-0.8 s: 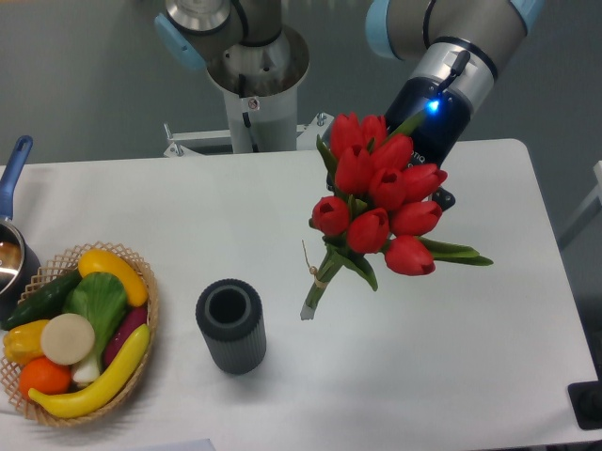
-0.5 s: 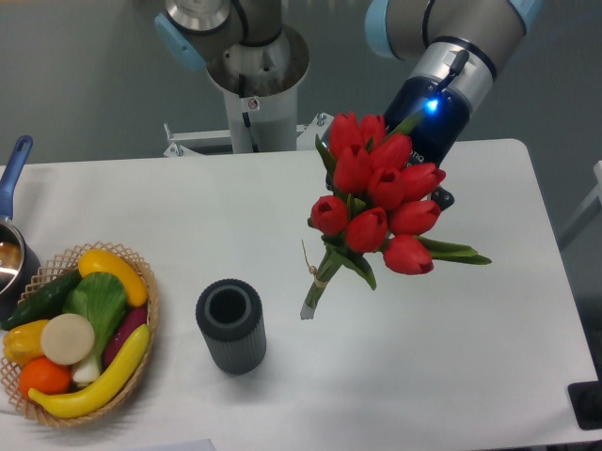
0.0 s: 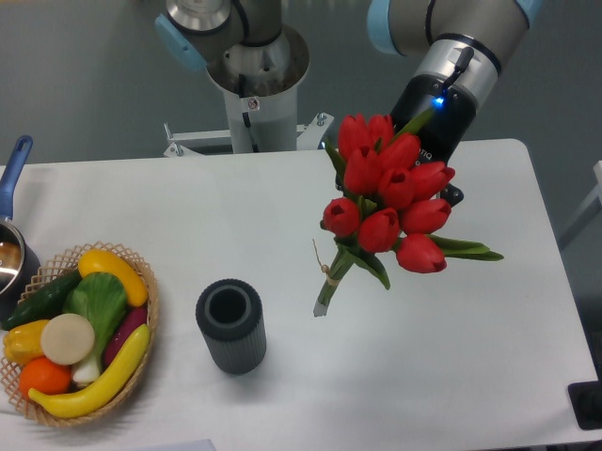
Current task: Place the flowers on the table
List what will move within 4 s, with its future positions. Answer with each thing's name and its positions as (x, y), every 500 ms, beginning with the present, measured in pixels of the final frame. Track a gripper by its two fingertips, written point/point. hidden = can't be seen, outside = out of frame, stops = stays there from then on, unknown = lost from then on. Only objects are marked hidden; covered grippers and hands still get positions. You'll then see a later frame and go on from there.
red tulip bouquet: (387, 207) (406, 214) (402, 233) (392, 254) (383, 273) (380, 288) (377, 297) (375, 299) (373, 302)
gripper: (376, 251)/(344, 232) (396, 256)/(363, 241) (400, 277)/(368, 267) (404, 276)/(377, 267) (412, 270)/(391, 260) (401, 286)/(383, 274) (396, 295)/(379, 282) (410, 305)/(371, 277) (436, 293)/(390, 267)

